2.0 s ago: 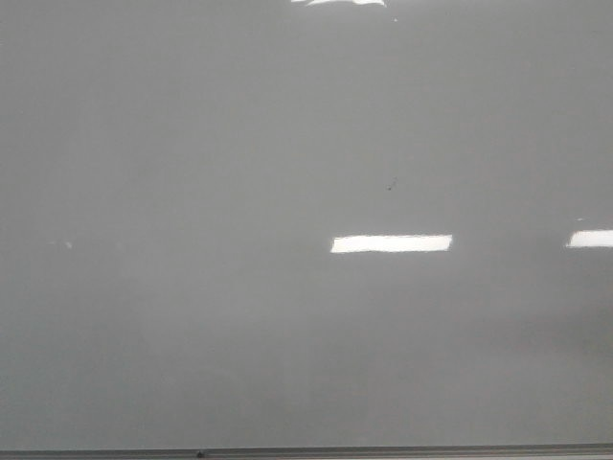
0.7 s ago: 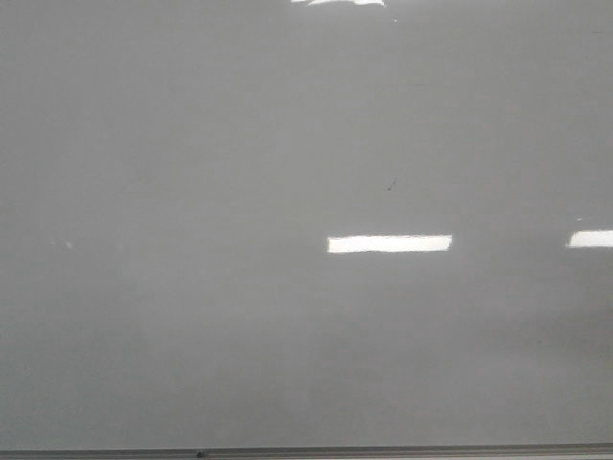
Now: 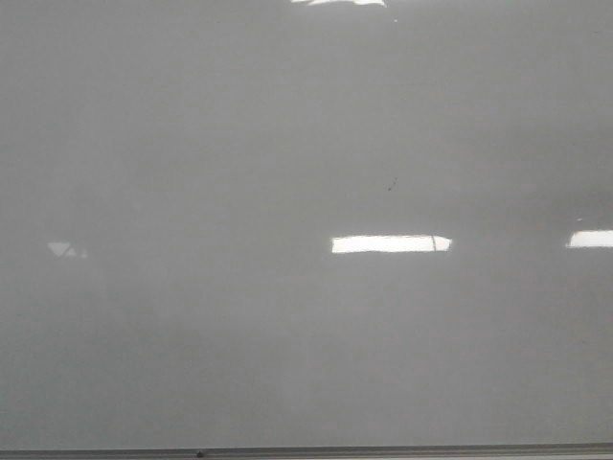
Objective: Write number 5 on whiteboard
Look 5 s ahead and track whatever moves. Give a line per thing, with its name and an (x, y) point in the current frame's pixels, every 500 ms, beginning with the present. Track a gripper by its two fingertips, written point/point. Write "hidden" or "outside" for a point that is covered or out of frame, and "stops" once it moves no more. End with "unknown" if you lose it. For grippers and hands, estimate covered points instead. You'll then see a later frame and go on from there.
black whiteboard marker with taped padding: hidden hidden hidden hidden hidden hidden hidden hidden (139, 198) (165, 205) (182, 210)
left gripper: outside outside outside outside outside outside outside outside (82, 243)/(108, 222) (104, 250)/(131, 231) (119, 255)/(147, 237)

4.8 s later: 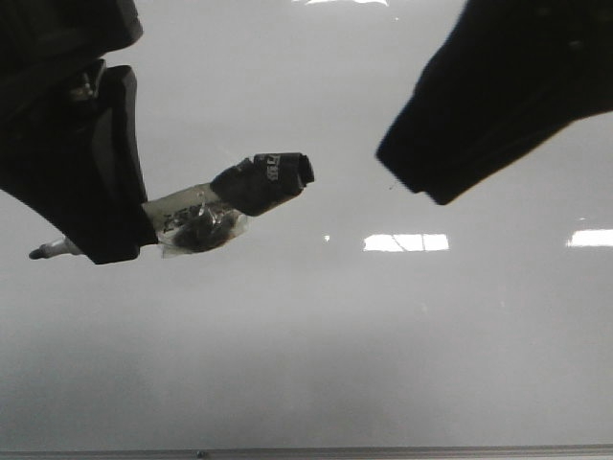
black whiteboard marker with taped padding: (182, 210) (182, 210) (185, 211) (188, 212) (335, 187) (467, 127) (472, 60) (434, 40) (396, 50) (383, 117) (422, 169)
left gripper: (119, 255)/(147, 237) (119, 255)/(147, 237) (121, 256)/(148, 237) (124, 257)/(151, 238) (148, 268)/(170, 196) (161, 249)/(182, 193) (159, 241)/(184, 221) (162, 249)/(188, 227) (172, 246)/(199, 223) stops
right gripper: (427, 192)/(393, 165) (294, 206)/(263, 186) (266, 213)/(236, 192) (263, 217)/(234, 194) (413, 195)/(384, 170) (537, 138)/(514, 112) (530, 72)/(513, 47) (478, 54)/(468, 31) (426, 70)/(423, 49) (410, 140)/(406, 119) (449, 199)/(444, 176)

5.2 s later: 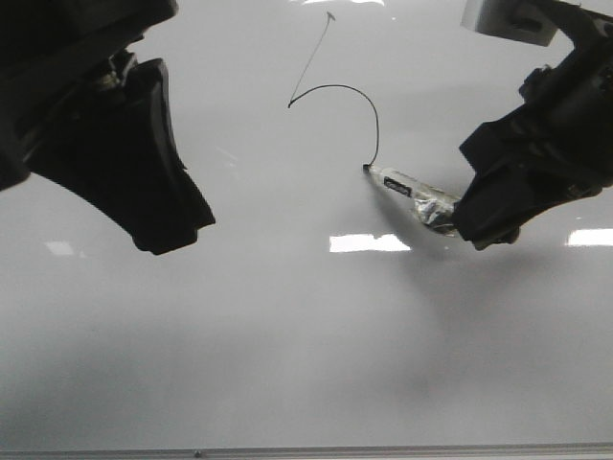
black whiteboard marker with taped padding: (442, 206) (380, 128) (363, 66) (388, 77) (472, 56) (432, 45) (391, 34) (380, 26) (305, 16) (127, 2) hidden
left gripper: (177, 244)/(203, 221) (178, 244)/(204, 220) (180, 242)/(206, 218) (181, 241)/(207, 218) (181, 241)/(207, 217) (241, 140)/(266, 119) (300, 40)/(325, 22) (313, 39)/(333, 21) (256, 30)/(273, 15) (87, 4)/(104, 1) outside
right gripper: (470, 240)/(464, 216) (405, 163)/(400, 140) (382, 97)/(380, 73) (407, 107)/(405, 85) (488, 91)/(485, 69) (486, 89)/(469, 59) (483, 86)/(454, 50) (466, 78)/(436, 44) (456, 73)/(425, 40) outside outside

